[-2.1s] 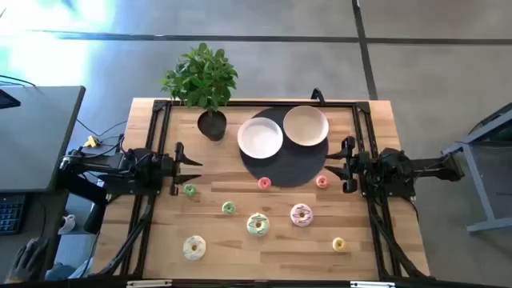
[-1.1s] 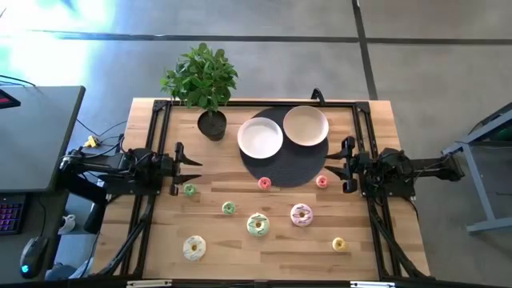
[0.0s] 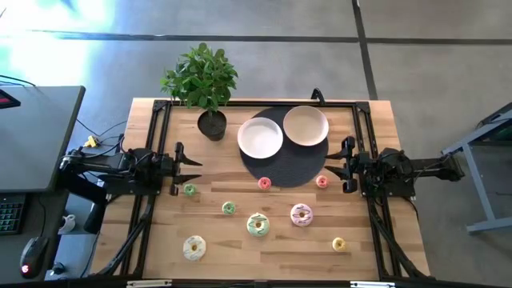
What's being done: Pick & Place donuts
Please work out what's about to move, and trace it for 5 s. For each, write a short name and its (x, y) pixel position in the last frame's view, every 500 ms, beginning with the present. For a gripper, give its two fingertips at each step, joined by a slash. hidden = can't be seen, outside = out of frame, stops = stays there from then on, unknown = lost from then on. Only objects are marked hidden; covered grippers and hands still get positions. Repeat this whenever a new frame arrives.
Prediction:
robot's left gripper: (203, 166)/(202, 176) (203, 166)/(202, 176) (203, 166)/(202, 176) (203, 166)/(202, 176) (203, 166)/(202, 176) (203, 166)/(202, 176) (203, 166)/(202, 176) (202, 164)/(202, 174) (202, 164)/(201, 174) (201, 166)/(200, 176) (192, 145)/(193, 155)
robot's right gripper: (324, 166)/(324, 158) (324, 166)/(324, 157) (324, 166)/(324, 157) (324, 167)/(324, 157) (324, 167)/(324, 157) (324, 166)/(324, 157) (325, 166)/(325, 157) (328, 143)/(332, 135) (333, 134)/(339, 128) (323, 153)/(325, 145) (320, 157)/(321, 150)

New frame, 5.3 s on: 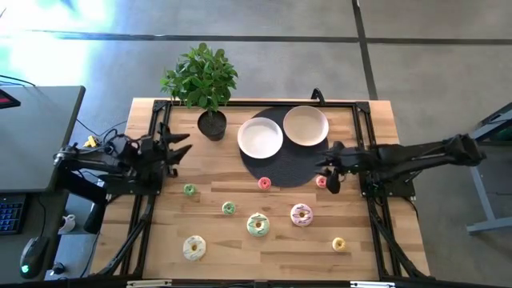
small pink donut: (322, 182) (322, 182) hidden hidden hidden hidden (303, 121) (305, 123) hidden hidden hidden
robot's left gripper: (192, 136)/(195, 145) (212, 140)/(216, 149) (214, 139)/(218, 149) (214, 139)/(218, 149) (214, 138)/(218, 147) (214, 138)/(218, 147) (228, 139)/(232, 148) (269, 126)/(274, 134) (299, 127)/(302, 135) stops
robot's right gripper: (314, 173)/(316, 166) (326, 180)/(329, 174) (322, 182)/(325, 176) (315, 175)/(315, 174) (306, 120)/(307, 119) (307, 117)/(310, 115) (303, 120)/(309, 115) (306, 123)/(310, 120) (304, 127)/(309, 124) (300, 129)/(304, 125) (303, 124)/(308, 121)

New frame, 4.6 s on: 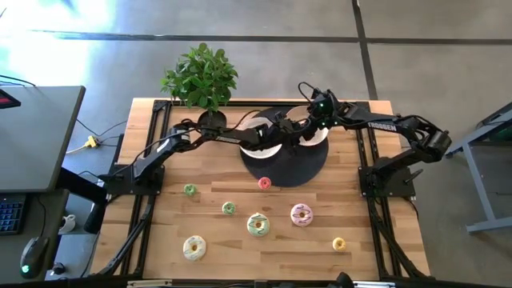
small pink donut: (264, 183) (264, 183) (264, 183) (264, 183) (264, 183) (263, 184) (262, 184) (262, 185) (262, 186) (262, 186) (285, 155)
robot's left gripper: (299, 124)/(302, 132) (297, 125)/(300, 133) (252, 122)/(255, 129) (209, 119)/(215, 126) (202, 140)/(208, 147) stops
robot's right gripper: (300, 127)/(304, 123) (303, 125)/(308, 121) (299, 131)/(302, 126) (282, 158)/(283, 153) (272, 176)/(275, 171) (266, 183)/(269, 179) (265, 180)/(265, 180) (264, 184)/(266, 180) (264, 184)/(265, 182) (263, 183)/(263, 183) (290, 146)/(290, 146)

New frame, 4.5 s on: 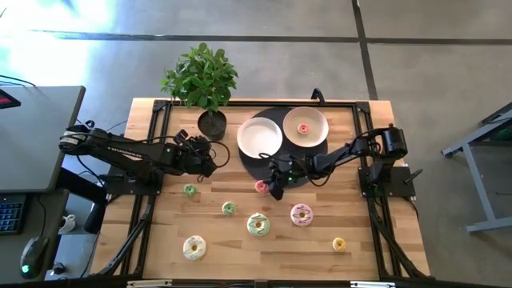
small pink donut: (262, 186) (285, 155) (309, 123) (306, 119) (302, 115) hidden hidden hidden (309, 118) stops
robot's left gripper: (204, 140)/(210, 147) (204, 140)/(210, 147) (205, 141)/(211, 147) (205, 141)/(211, 147) (205, 141)/(211, 147) (205, 141)/(211, 147) (206, 141)/(212, 148) (210, 154)/(215, 162) (215, 160)/(218, 168) stops
robot's right gripper: (263, 183)/(263, 183) (290, 146)/(290, 146) (310, 122)/(310, 122) (304, 118)/(304, 118) (304, 113)/(304, 113) (308, 115)/(309, 114) (303, 111)/(307, 108) (289, 157)/(291, 152) (318, 210)/(319, 204) (339, 234)/(341, 227) (343, 240)/(345, 233)

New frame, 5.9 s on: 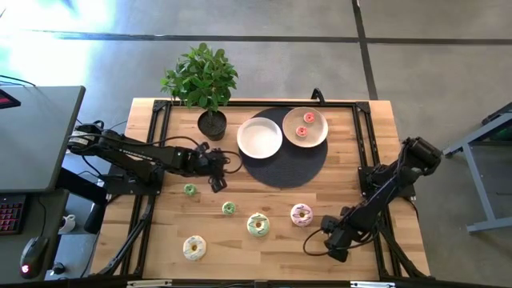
small yellow donut: hidden hidden (302, 175) (307, 136) (317, 119) (313, 127) (312, 127) (311, 128) (311, 128) (310, 128) hidden
robot's left gripper: (223, 162)/(227, 170) (234, 161)/(238, 169) (236, 161)/(239, 169) (236, 161)/(240, 169) (236, 161)/(240, 169) (236, 161)/(240, 169) (236, 161)/(240, 169) (242, 151)/(246, 159) (249, 128)/(255, 136) (275, 133)/(279, 139) (302, 134)/(305, 140)
robot's right gripper: (338, 239)/(338, 238) (315, 224)/(315, 223) (303, 180)/(303, 179) (310, 134)/(311, 133) (317, 124)/(318, 124) (314, 132)/(315, 131) (314, 131)/(316, 129) (310, 128)/(315, 124) (310, 128)/(315, 125) (310, 128)/(314, 125) (305, 133)/(309, 129)

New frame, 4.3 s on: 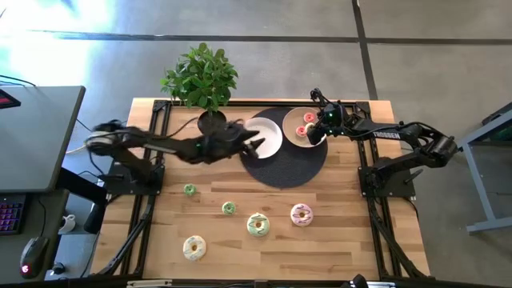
small yellow donut: (310, 128) hidden hidden hidden hidden (302, 140) (302, 140) (302, 140) (302, 140) (302, 140) hidden
robot's left gripper: (260, 131)/(265, 137) (294, 135)/(298, 141) (304, 131)/(308, 138) (298, 129)/(302, 136) (293, 130)/(297, 137) (266, 129)/(271, 137) (230, 141)/(235, 149) (199, 174)/(205, 181) (191, 183)/(197, 189) (190, 185)/(196, 191) (195, 188)/(200, 194)
robot's right gripper: (310, 128)/(314, 125) (308, 130)/(312, 127) (304, 133)/(307, 129) (304, 130)/(307, 127) (306, 129)/(310, 125) (302, 132)/(304, 128) (291, 145)/(292, 138) (290, 144)/(291, 137) (290, 143)/(291, 137) (290, 144)/(291, 137) (267, 172)/(266, 166)

